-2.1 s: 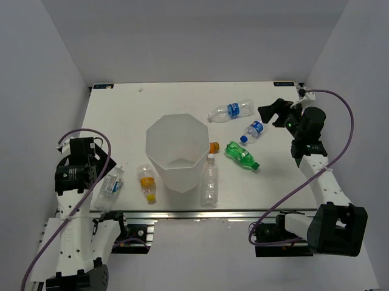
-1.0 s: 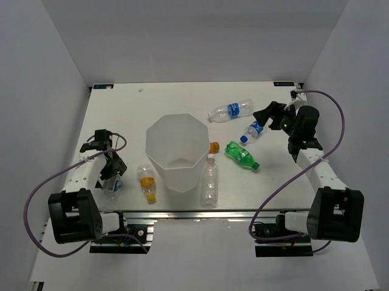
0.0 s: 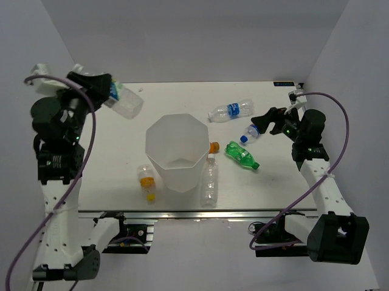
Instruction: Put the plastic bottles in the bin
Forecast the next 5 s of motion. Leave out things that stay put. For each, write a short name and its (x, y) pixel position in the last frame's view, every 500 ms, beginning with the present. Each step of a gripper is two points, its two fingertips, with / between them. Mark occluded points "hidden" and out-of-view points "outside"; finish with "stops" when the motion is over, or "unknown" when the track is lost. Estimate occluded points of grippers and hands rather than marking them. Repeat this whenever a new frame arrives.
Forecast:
clear bottle with pale blue-green label: (112, 93) (180, 120) (178, 156) (176, 164) (174, 165) stops
green bottle: (242, 155) (242, 155) (243, 156) (232, 143) (196, 153) (181, 158) stops
clear bottle with yellow cap and orange label: (147, 182) (147, 182) (147, 182) (148, 182) (148, 182) (143, 171) (121, 112) (176, 125) (185, 147) (190, 158) (190, 158)
small bottle with blue cap and blue label: (254, 130) (254, 130) hidden hidden (254, 130) (254, 130) (254, 130) (253, 131) (241, 132) (237, 139) (241, 148)
robot's left gripper: (100, 84)/(112, 74) (169, 104)/(187, 101) (137, 92)/(159, 84) (120, 160)/(136, 147) (134, 181)/(149, 169) (134, 174)/(143, 167) (99, 97)/(110, 89) (167, 110)/(183, 110) (137, 93)/(158, 87) (104, 123)/(119, 109) (113, 147)/(127, 133)
robot's right gripper: (252, 118)/(268, 115) (240, 144)/(253, 138) (232, 156)/(242, 150) (231, 92)/(244, 80) (182, 141)/(186, 119) (205, 116)/(219, 99) (240, 112)/(258, 109) (257, 111)/(274, 115) (252, 119)/(266, 127) (241, 123)/(256, 128) (247, 118)/(263, 125)

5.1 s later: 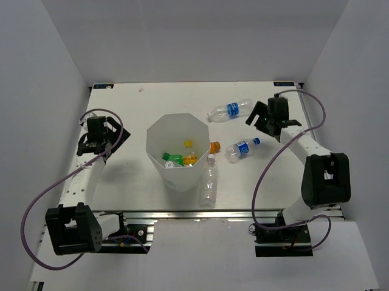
small bottle with blue cap and blue label: (242, 149) (235, 152) (222, 106) (184, 129) (168, 153) stops
tall clear unlabelled bottle: (209, 181) (209, 181) (209, 181) (209, 181) (209, 181) (210, 181) (220, 154) (226, 94) (177, 148) (176, 154) (176, 154)
orange bottle: (205, 149) (205, 149) (205, 149) (205, 149) (205, 149) (205, 149) (207, 144) (211, 137) (215, 134) stops
robot's left gripper: (114, 148)/(127, 134) (119, 150)/(132, 137) (115, 149)/(129, 136) (114, 154)/(128, 140) stops
robot's right gripper: (247, 122)/(262, 129) (237, 139)/(247, 147) (216, 88)/(228, 87) (175, 124)/(184, 106) (219, 107)/(235, 98) (206, 165)/(221, 165) (216, 158)/(225, 159) (206, 76)/(217, 66) (171, 117)/(182, 99) (220, 106)/(237, 100) (205, 136)/(219, 131)

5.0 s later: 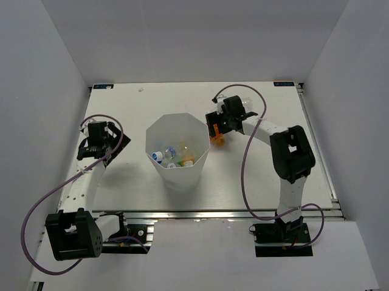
orange bottle: (216, 133) (215, 122) (190, 127) (185, 133) (185, 135) (185, 135) (184, 135) (184, 135) (184, 135) (183, 138) (181, 142)
large bottle with white cap and blue label: (230, 110) (230, 110) hidden (230, 110) (230, 110) (230, 110) (225, 107) (224, 54) (184, 97) (174, 140) (179, 136)
robot's left gripper: (114, 155)/(127, 140) (113, 155)/(126, 140) (111, 153)/(125, 139) (110, 151)/(125, 137) (110, 149)/(124, 135) (111, 150)/(126, 137) (111, 150)/(125, 137) (107, 144)/(122, 130) (107, 148)/(122, 134) (106, 149)/(121, 135) (101, 150)/(116, 136)
robot's right gripper: (208, 133)/(222, 128) (206, 123)/(218, 117) (179, 115)/(186, 97) (188, 101)/(197, 81) (229, 89)/(240, 74) (237, 111)/(241, 95) (232, 112)/(233, 102) (228, 72)/(235, 62) (182, 105)/(184, 92) (185, 133)/(183, 109) (233, 92)/(251, 86)

